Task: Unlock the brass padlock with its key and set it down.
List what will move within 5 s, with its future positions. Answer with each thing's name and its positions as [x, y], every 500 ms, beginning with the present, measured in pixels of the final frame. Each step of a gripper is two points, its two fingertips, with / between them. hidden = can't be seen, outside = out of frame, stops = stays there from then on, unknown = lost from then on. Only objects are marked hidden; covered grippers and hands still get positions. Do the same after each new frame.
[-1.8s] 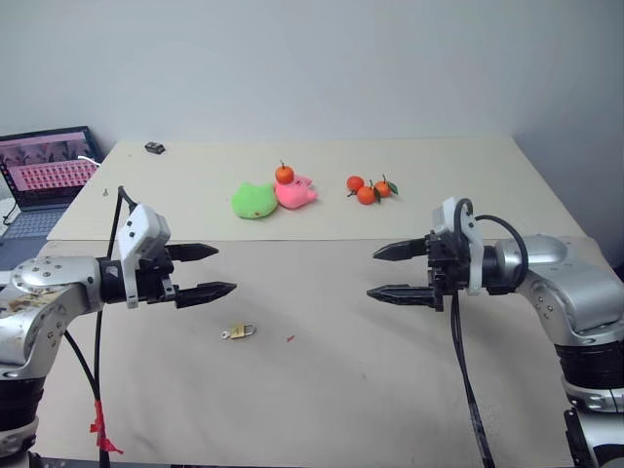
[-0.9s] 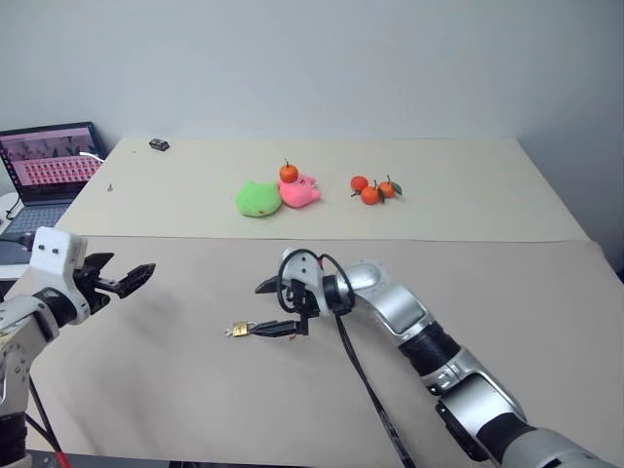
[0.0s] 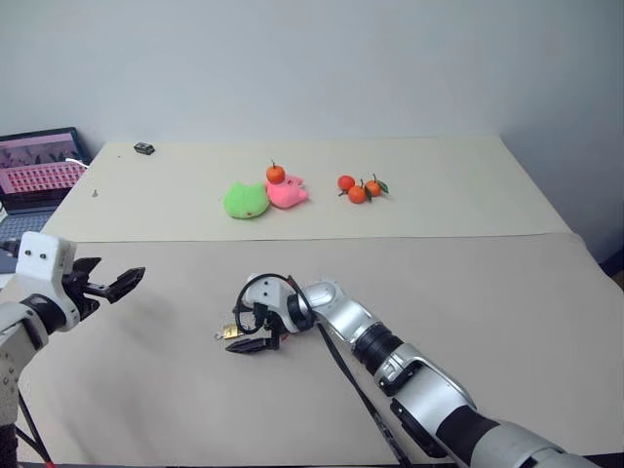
brass padlock: [235, 331] [236, 330] [276, 306] [316, 283] [319, 283] stops
small silver key: [219, 334] [221, 334] [260, 308] [299, 281] [303, 280] stops
left gripper: [101, 258]/[145, 267] [103, 253]/[147, 262] [200, 273]/[225, 276] [297, 294]/[302, 291] [301, 290]/[305, 286] [302, 282]/[306, 278] [303, 285]/[307, 283] [303, 283]/[307, 279] [301, 280]/[305, 275] [301, 277]/[306, 273] [307, 274]/[312, 270]
right gripper: [232, 311]/[225, 348] [233, 323]/[228, 336] [273, 299]/[268, 313] [312, 276]/[308, 291] [315, 275]/[311, 291] [314, 276]/[310, 292] [316, 274]/[312, 290] stops

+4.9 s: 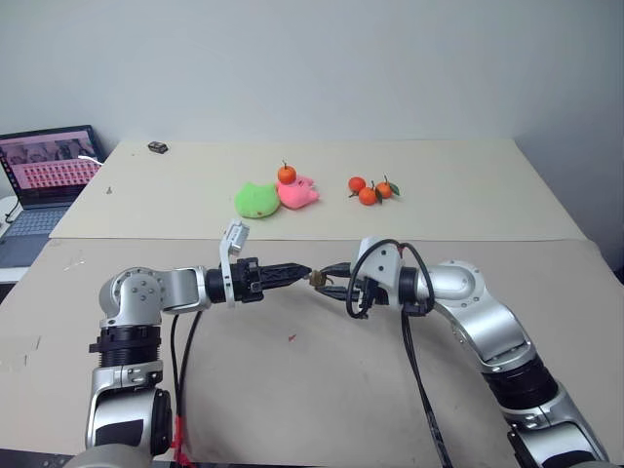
left gripper: [307, 273]/[312, 269] [307, 278]/[311, 275] [307, 283]/[309, 281] [310, 285]/[312, 284] [314, 285]/[317, 283] [317, 280]/[322, 277] [324, 282]/[329, 280] stops
right gripper: [319, 271]/[314, 288] [318, 274]/[313, 291] [318, 277]/[313, 293] [318, 278]/[313, 295] [320, 276]/[316, 292] [319, 276]/[315, 292] [318, 275]/[314, 292] [318, 274]/[314, 291] [321, 272]/[316, 293] [331, 269]/[323, 298] [330, 277]/[329, 280]

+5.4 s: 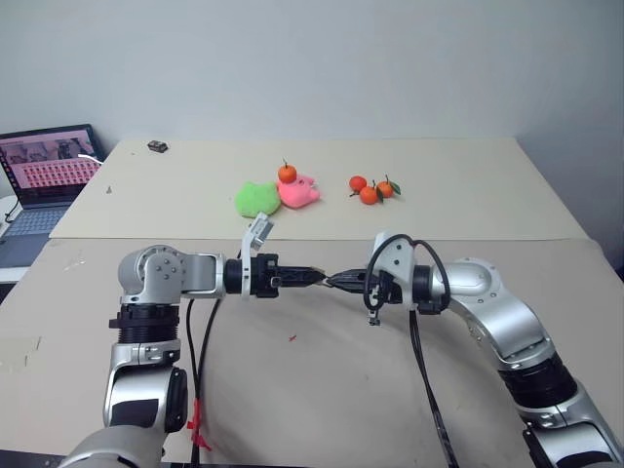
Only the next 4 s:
brass padlock: [321, 278] [323, 278] [324, 275] [316, 270] [302, 288] [316, 317] [316, 328] [314, 325] [311, 323]
small silver key: [307, 272] [309, 271] [309, 268] [302, 264] [288, 282] [302, 310] [303, 322] [299, 320] [294, 318]
left gripper: [322, 277]/[326, 275] [324, 276]/[328, 274] [326, 273]/[330, 271] [319, 269]/[323, 267] [304, 287]/[308, 286] [320, 314]/[324, 312] [305, 319]/[309, 318] [277, 308]/[282, 306] [250, 297]/[254, 294]
right gripper: [327, 279]/[326, 282] [330, 282]/[329, 285] [331, 287]/[331, 290] [341, 290]/[339, 316] [348, 280]/[345, 324] [350, 273]/[346, 318] stops

